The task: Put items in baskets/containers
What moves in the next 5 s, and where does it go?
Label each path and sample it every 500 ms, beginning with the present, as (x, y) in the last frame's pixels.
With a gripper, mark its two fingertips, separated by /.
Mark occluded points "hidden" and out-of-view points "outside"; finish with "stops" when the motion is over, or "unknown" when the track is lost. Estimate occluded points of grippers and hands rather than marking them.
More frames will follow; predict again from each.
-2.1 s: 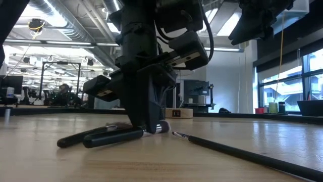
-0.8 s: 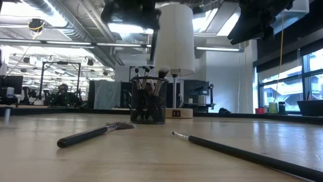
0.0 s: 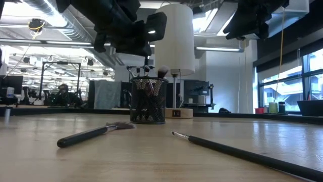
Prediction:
thick black powder brush: (146, 68) (148, 83) (143, 93) stops
fan makeup brush: (95, 133) (95, 133) (95, 133) (95, 133) (95, 133) (95, 133) (96, 133) (82, 132) (83, 108) (164, 25) (172, 35)
robot's left gripper: (147, 54)/(150, 53) (148, 56)/(154, 56) (160, 46)/(169, 44) (125, 55)/(131, 44) (94, 104)/(105, 99) (110, 109)/(121, 105) (107, 132)/(119, 130) (79, 140)/(81, 141) (99, 116)/(100, 117) (172, 9)/(174, 8) (171, 32)/(173, 32)
robot's right gripper: (223, 33)/(226, 38) (224, 34)/(226, 39) (224, 34)/(226, 39) (224, 34)/(227, 39) (224, 34)/(227, 39) (227, 38)/(230, 43) stops

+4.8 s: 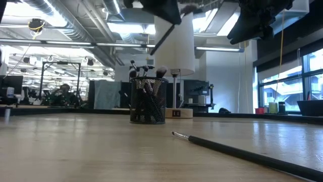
fan makeup brush: (173, 27) (171, 48) (174, 56) (167, 69) (161, 82) (156, 90) stops
thin black makeup brush: (251, 157) (251, 157) (251, 157) (251, 157) (251, 157) (251, 157) (251, 157) (251, 157) (254, 155) (260, 150) (213, 139)
robot's left gripper: (176, 22)/(178, 22) (170, 47)/(172, 47) (177, 48)/(178, 48) (174, 54)/(177, 53) (169, 27)/(177, 25) (169, 37)/(172, 35) (129, 76)/(129, 77) (102, 87)/(106, 89) (92, 78)/(95, 79) (79, 85)/(82, 86) (76, 84)/(79, 84)
robot's right gripper: (228, 39)/(231, 44) (228, 39)/(230, 43) (228, 39)/(230, 43) (228, 39)/(231, 43) (228, 39)/(230, 43) (227, 38)/(230, 43) (221, 62)/(225, 67) (206, 88)/(213, 94) (169, 112)/(180, 115) (208, 147)/(213, 144) (217, 147)/(217, 147)

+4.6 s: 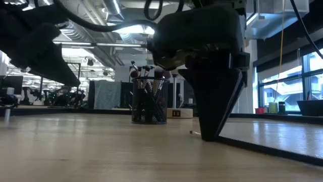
thin black makeup brush: (261, 149) (201, 136) (141, 123) (137, 123) (132, 123) (130, 122) (130, 122) (130, 122) (130, 122) (123, 123) (116, 123)
robot's left gripper: (77, 85)/(80, 85) (76, 84)/(79, 84) (77, 82)/(80, 82) (75, 82)/(78, 82) (51, 90)/(54, 91) (63, 82)/(64, 84) (91, 105)/(91, 108) (115, 111)/(113, 112) (109, 129)/(108, 131) (99, 127)/(98, 127) (93, 103)/(93, 103)
robot's right gripper: (216, 155)/(219, 152) (205, 128)/(206, 128) outside (122, 65)/(122, 66) (102, 107)/(103, 101) (106, 68)/(109, 66) outside outside (222, 9)/(221, 13) (220, 0)/(219, 5) outside/(222, 2)

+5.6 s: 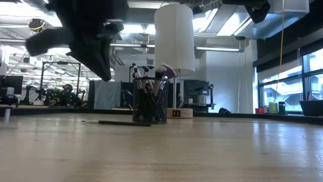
thin black makeup brush: (117, 123) (117, 123) (117, 123) (116, 123) (132, 85) (149, 46) (150, 47) (147, 59) (148, 72) (150, 86) (151, 94)
robot's left gripper: (109, 80)/(108, 80) (114, 91)/(111, 92) (101, 113)/(95, 115) (99, 129)/(96, 130) (103, 120)/(102, 120) (143, 48)/(142, 49) (143, 45)/(143, 46) (142, 52)/(141, 53) (144, 53)/(140, 56) (145, 40)/(137, 49) (130, 39)/(128, 43)
robot's right gripper: outside/(222, 1) outside/(223, 2) outside/(223, 3) outside/(223, 3) outside/(223, 3) outside/(223, 3) outside/(223, 3) outside/(224, 4) outside/(224, 4) outside/(224, 3) outside/(206, 5)

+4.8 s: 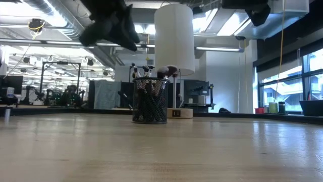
robot's left gripper: (139, 43)/(136, 50) (115, 40)/(114, 42) (111, 16)/(111, 13) (104, 30)/(104, 28) (101, 36)/(101, 35) (101, 40)/(101, 39) (99, 44)/(99, 43) (95, 40)/(95, 40) (94, 54)/(94, 54) (91, 51)/(91, 51) (89, 54)/(89, 54)
robot's right gripper: (222, 0)/(222, 6) outside outside outside (260, 16)/(260, 16) (256, 25)/(256, 25) (252, 42)/(252, 42) (251, 48)/(251, 48) (248, 43)/(248, 44) (248, 36)/(248, 37) (249, 54)/(248, 54)

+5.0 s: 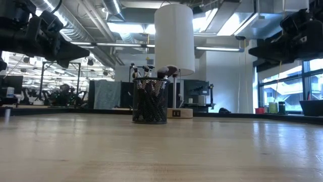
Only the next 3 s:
robot's right gripper: (249, 54)/(248, 54) (249, 40)/(248, 40) (250, 59)/(250, 59) stops

